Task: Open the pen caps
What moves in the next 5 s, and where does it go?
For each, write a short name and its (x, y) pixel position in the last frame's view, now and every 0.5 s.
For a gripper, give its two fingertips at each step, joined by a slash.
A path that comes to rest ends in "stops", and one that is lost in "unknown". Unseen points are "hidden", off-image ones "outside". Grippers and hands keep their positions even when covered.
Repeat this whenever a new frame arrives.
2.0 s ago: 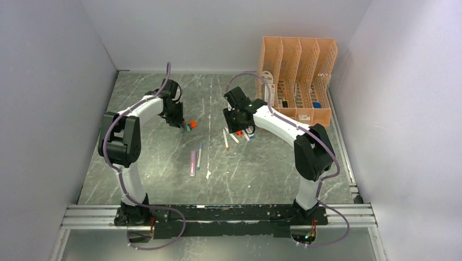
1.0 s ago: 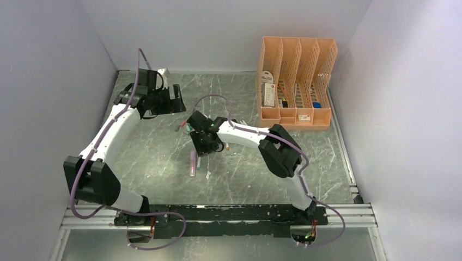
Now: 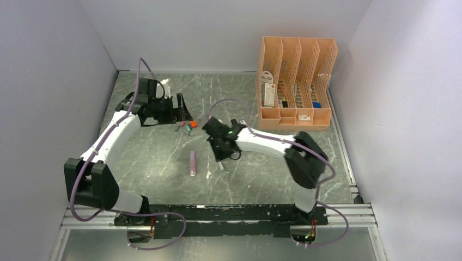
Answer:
white pen with green end: (219, 161) (223, 141) (222, 140) (223, 146) (224, 152) (224, 154) (224, 154) (228, 159) (232, 163) stops
blue pen cap: hidden (221, 128) (223, 131) (231, 141) (235, 150) hidden (235, 152) (235, 153) (235, 153) (235, 153) hidden
robot's left gripper: (176, 122)/(192, 119) (214, 127)/(223, 123) (223, 125)/(230, 122) (226, 124)/(229, 123) (218, 131)/(226, 129) (205, 134)/(217, 133) (214, 145)/(218, 145) (218, 161)/(223, 162) (228, 170)/(233, 171) (210, 155)/(227, 158) (192, 149)/(210, 150)
robot's right gripper: (218, 159)/(220, 158) (222, 136)/(224, 135) (221, 135)/(223, 135) (223, 135)/(224, 135) (224, 138)/(226, 138) (228, 156)/(233, 156) (235, 161)/(240, 161) (238, 161)/(244, 160) (239, 162)/(247, 162) (239, 161)/(249, 160) (228, 163)/(237, 161)

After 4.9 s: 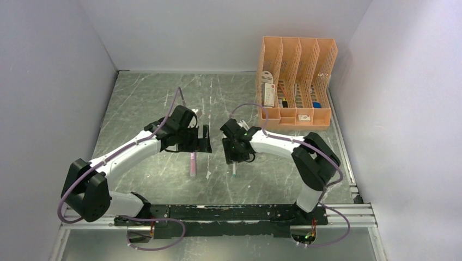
white pen with green end: (234, 164) (235, 169) (225, 154) (222, 148) (222, 147) (222, 146) (224, 148) (227, 146) (233, 143) (238, 141) (240, 141)
blue pen cap: hidden hidden (223, 143) (220, 138) (221, 137) (221, 137) (223, 136) (225, 134) hidden hidden hidden
robot's left gripper: (193, 150)/(211, 150) (194, 149)/(211, 149) (214, 139)/(224, 136) (218, 139)/(225, 136) (224, 137)/(224, 137) (223, 137)/(224, 137) (225, 134)/(227, 133) (216, 107)/(216, 107) (203, 116)/(203, 116) (196, 127)/(197, 127) (195, 128)/(195, 127)
robot's right gripper: (228, 162)/(238, 161) (235, 167)/(237, 167) (223, 151)/(224, 151) (222, 145)/(223, 145) (222, 144)/(223, 144) (220, 146)/(220, 146) (221, 147)/(222, 147) (226, 158)/(227, 158) (232, 138)/(234, 138) (237, 135)/(242, 134) (235, 135)/(243, 133)

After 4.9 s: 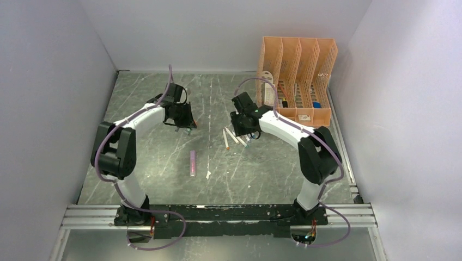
pink highlighter: (193, 163) (193, 163) (193, 163) (192, 164) (196, 166) (210, 160) (217, 149) (221, 150) (227, 154) stops
pink highlighter cap: (193, 172) (193, 172) (193, 172) (193, 173) (198, 175) (213, 170) (220, 159) (224, 159) (229, 163) stops
robot's left gripper: (195, 127)/(196, 127) (191, 130)/(196, 129) (180, 120)/(198, 118) (168, 120)/(187, 118) (166, 123)/(185, 120) (172, 124)/(189, 121) (200, 131)/(212, 128) (208, 130)/(221, 127) (205, 129)/(219, 127) (190, 128)/(206, 124) (187, 131)/(203, 126)
robot's right gripper: (237, 134)/(244, 132) (224, 148)/(232, 146) (209, 157)/(217, 154) (193, 163)/(203, 160) (191, 165)/(196, 163) (216, 167)/(218, 166) (218, 147)/(220, 147) (216, 144)/(218, 144) (218, 142)/(220, 142) (221, 154)/(227, 152) (223, 157)/(230, 155)

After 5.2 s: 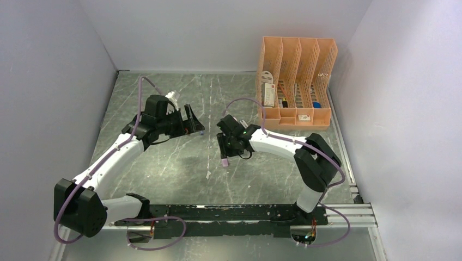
pink highlighter: (223, 154) (222, 154) (220, 147) (216, 121) (212, 118) (213, 120) (215, 122) (216, 123) (223, 130) stops
pink highlighter cap: (225, 163) (225, 163) (223, 156) (217, 132) (212, 128) (213, 130) (215, 132) (215, 133) (220, 140) stops
robot's left gripper: (187, 132)/(203, 127) (188, 132)/(203, 127) (189, 133)/(203, 130) (195, 135)/(207, 132) (204, 134)/(217, 132) (213, 132)/(216, 131) (213, 132)/(220, 130) (217, 131)/(219, 131) (224, 140)/(225, 140) (227, 145)/(227, 144) (228, 144)/(228, 144)
robot's right gripper: (222, 156)/(231, 155) (218, 154)/(226, 152) (221, 153)/(223, 152) (215, 120)/(217, 120) (211, 116)/(213, 116) (212, 118)/(215, 119) (213, 120)/(215, 121) (214, 121)/(216, 122) (220, 127)/(224, 130) stops

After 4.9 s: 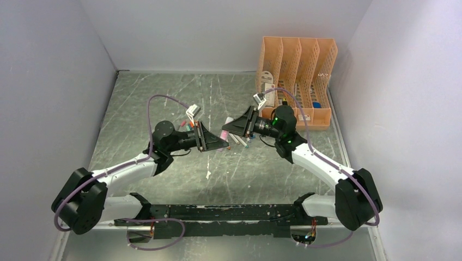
blue pen cap: hidden hidden hidden (201, 133) hidden hidden hidden hidden hidden (191, 131) (191, 131)
pink highlighter: (225, 132) (227, 130) (224, 130) (233, 100) (240, 101) (247, 129) (244, 134) stops
pink highlighter cap: (222, 143) (222, 143) (222, 143) hidden hidden hidden (206, 133) (204, 133) hidden (207, 127) (207, 127)
robot's left gripper: (228, 144)/(228, 144) (229, 143)/(230, 143) (229, 142)/(229, 141) (223, 179)/(223, 179) (229, 161)/(231, 161) (226, 158)/(228, 158) (214, 136)/(217, 135) (205, 131)/(208, 131) (194, 130)/(212, 130) (175, 99)/(196, 99) (146, 126)/(166, 121)
robot's right gripper: (223, 127)/(224, 128) (222, 129)/(224, 131) (220, 128)/(221, 129) (236, 82)/(237, 83) (235, 109)/(237, 109) (246, 129)/(248, 128) (243, 134)/(248, 133) (241, 136)/(255, 134) (250, 147)/(270, 145) (274, 137)/(295, 141) (292, 131)/(312, 138)

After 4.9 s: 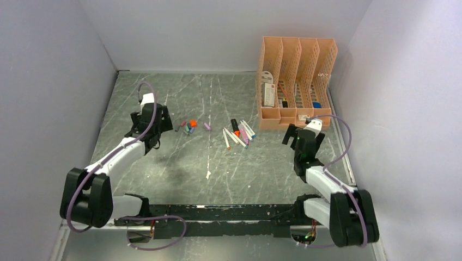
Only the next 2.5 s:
robot's right gripper: (290, 133)/(310, 140) (293, 129)/(312, 135) (289, 125)/(309, 129) stops

